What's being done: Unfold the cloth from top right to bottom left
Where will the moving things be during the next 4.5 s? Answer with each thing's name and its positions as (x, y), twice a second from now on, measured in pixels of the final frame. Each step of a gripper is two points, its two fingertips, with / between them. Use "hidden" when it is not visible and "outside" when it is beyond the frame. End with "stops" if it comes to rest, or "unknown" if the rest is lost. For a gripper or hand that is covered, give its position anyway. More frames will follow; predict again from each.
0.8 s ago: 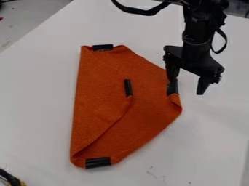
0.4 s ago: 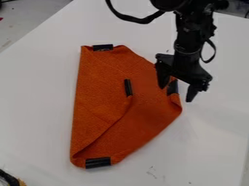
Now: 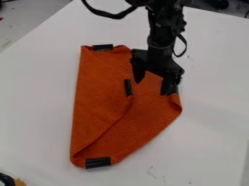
orange cloth: (118, 102) (118, 102) (118, 102) (119, 102) (119, 102) (114, 103) (109, 105) (101, 106) (90, 106) (90, 106)
black robot gripper: (137, 83)/(163, 95) (128, 84)/(152, 95) (122, 85)/(141, 93) (122, 85)/(133, 89) (122, 85)/(125, 86) (88, 92)/(91, 93) (54, 99)/(57, 100) (30, 103)/(36, 104) (0, 100)/(17, 102) (0, 91)/(16, 93)

